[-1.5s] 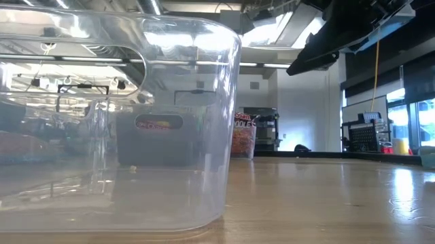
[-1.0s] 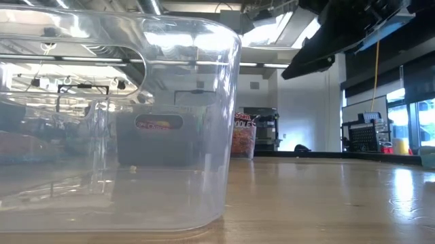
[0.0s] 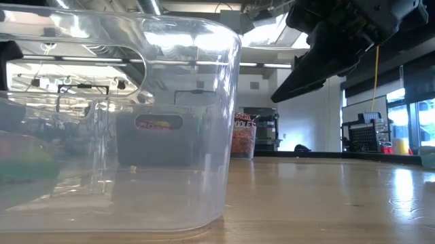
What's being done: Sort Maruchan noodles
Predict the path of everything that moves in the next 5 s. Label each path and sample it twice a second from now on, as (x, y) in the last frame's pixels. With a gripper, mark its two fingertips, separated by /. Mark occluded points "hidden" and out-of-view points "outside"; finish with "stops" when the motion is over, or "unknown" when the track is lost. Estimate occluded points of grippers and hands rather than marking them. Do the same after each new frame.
green lime chili ramen packet: (18, 158) (18, 158) (18, 158) (18, 158) (18, 158) (20, 160) (20, 160) (19, 159) (14, 158) (10, 156) (9, 143)
robot's left gripper: outside (21, 92)/(8, 85) (5, 118)/(3, 111) outside outside outside outside outside outside outside outside
robot's right gripper: (283, 90)/(275, 99) (292, 87)/(281, 101) (300, 84)/(286, 101) (299, 83)/(286, 100) (298, 84)/(285, 101) (298, 84)/(285, 100) (297, 84)/(285, 100) (295, 85)/(283, 101) (295, 85)/(283, 101) (295, 85)/(283, 101) (291, 80)/(280, 96)

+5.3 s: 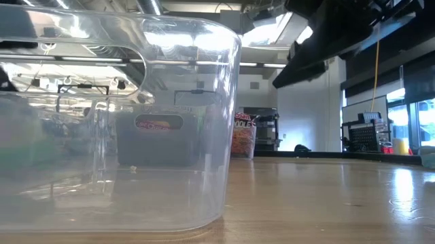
green lime chili ramen packet: (8, 136) (56, 54) (105, 16) (154, 29) (184, 31) (185, 29) (184, 31) (184, 31) (188, 33) (194, 45) (199, 59)
robot's left gripper: outside (53, 31)/(52, 30) (103, 7)/(103, 7) (146, 15)/(146, 14) (177, 14)/(178, 13) (181, 17)/(181, 16) (178, 17)/(179, 16) (179, 15)/(180, 15) (183, 12)/(183, 11) (181, 12)/(184, 7) outside
robot's right gripper: (289, 69)/(276, 84) (286, 73)/(277, 81) (289, 95)/(283, 95) (273, 51)/(267, 68) (251, 49)/(246, 69) (219, 41)/(220, 75) (235, 50)/(227, 83) (214, 22)/(212, 60) (196, 15)/(198, 41) (196, 37)/(197, 45) (207, 59)/(207, 65)

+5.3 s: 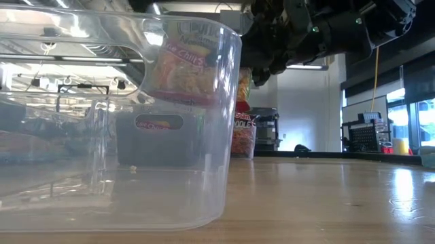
green lime chili ramen packet: (200, 63) (200, 63) (200, 64) (199, 63) (193, 62) (181, 59) (165, 56) (159, 89) (156, 115) (156, 124) (156, 125)
robot's left gripper: outside (217, 38)/(217, 18) (205, 66)/(205, 52) (201, 69)/(200, 59) (198, 73)/(197, 66) (184, 59)/(183, 52) (166, 62)/(165, 60) (161, 101)/(159, 100) (155, 123)/(152, 123) (159, 100)/(158, 99) (145, 57)/(143, 49)
robot's right gripper: (208, 61)/(208, 67) (208, 60)/(208, 66) (208, 61)/(208, 67) (208, 60)/(208, 66) (202, 59)/(203, 65) (222, 29)/(221, 44) (253, 77)/(250, 86) (252, 100)/(250, 105) (252, 101)/(250, 105) (252, 101)/(250, 105) (264, 58)/(259, 69)

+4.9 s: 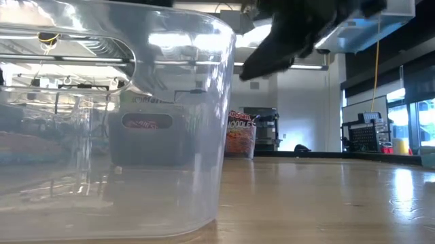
light blue beef ramen packet: (431, 158) (431, 158) (431, 158) (415, 163) (382, 161) (382, 161) (382, 161) (382, 161) (381, 161) (376, 161) (376, 161)
robot's left gripper: (153, 66)/(152, 61) (124, 33)/(117, 20) (124, 47)/(117, 31) (128, 49)/(122, 35) (128, 49)/(122, 35) (128, 49)/(123, 35) (209, 26)/(208, 2) (328, 58)/(344, 42) (343, 136)/(362, 135) (320, 158)/(336, 162) (316, 161)/(331, 166)
robot's right gripper: (244, 68)/(242, 77) (386, 46)/(369, 63) outside outside/(432, 155) (343, 123)/(341, 131) (362, 95)/(359, 105) (415, 101)/(406, 109) (415, 103)/(411, 110) (397, 145)/(402, 153) (392, 141)/(395, 156) (398, 154)/(407, 173)

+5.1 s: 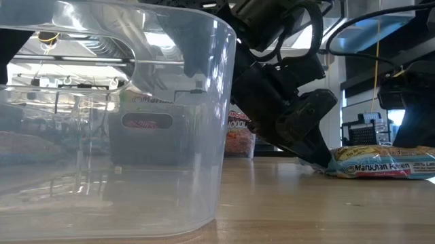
light blue beef ramen packet: (376, 161) (379, 161) (382, 160) (386, 157) (386, 154) (385, 154) (384, 151) (382, 150) (381, 148) (379, 138) (365, 113)
robot's left gripper: (316, 160)/(331, 166) (318, 159)/(334, 164) (321, 157)/(337, 163) (322, 151)/(339, 157) (323, 150)/(340, 156) (324, 150)/(341, 156) (324, 150)/(341, 156) (321, 143)/(337, 150) (302, 86)/(316, 87) (235, 34)/(240, 22) (217, 12)/outside
robot's right gripper: (395, 153)/(403, 174) (375, 148)/(382, 172) (369, 137)/(369, 164) (374, 135)/(372, 165) (371, 134)/(370, 164) (366, 140)/(364, 158) (365, 139)/(363, 154) (365, 139)/(362, 153) (364, 134)/(360, 149) (360, 125)/(356, 137) (346, 86)/(339, 101)

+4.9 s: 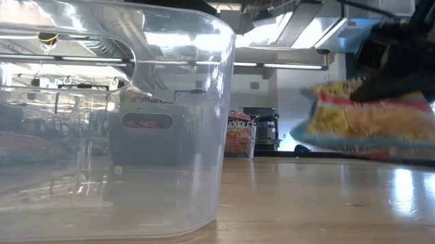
light blue beef ramen packet: (370, 119) (345, 91) (319, 63) (302, 45) (298, 44) (293, 41) (281, 37) (205, 19) (148, 37) (143, 54) (150, 89)
robot's left gripper: (216, 12)/outside (222, 14)/outside (244, 16)/outside (275, 5)/outside (281, 34)/outside (275, 44)/(282, 18) (274, 36)/(277, 22) (204, 7)/outside (140, 10)/(135, 3) (148, 22)/(145, 16) (150, 67)/(149, 66)
robot's right gripper: (349, 100)/(344, 114) (325, 38)/(316, 55) (299, 13)/(288, 29) (287, 16)/(278, 31) (284, 23)/(276, 36) (281, 21)/(273, 35) outside/(279, 31) outside/(351, 11) outside/(358, 20) outside/(354, 20) outside/(351, 22)

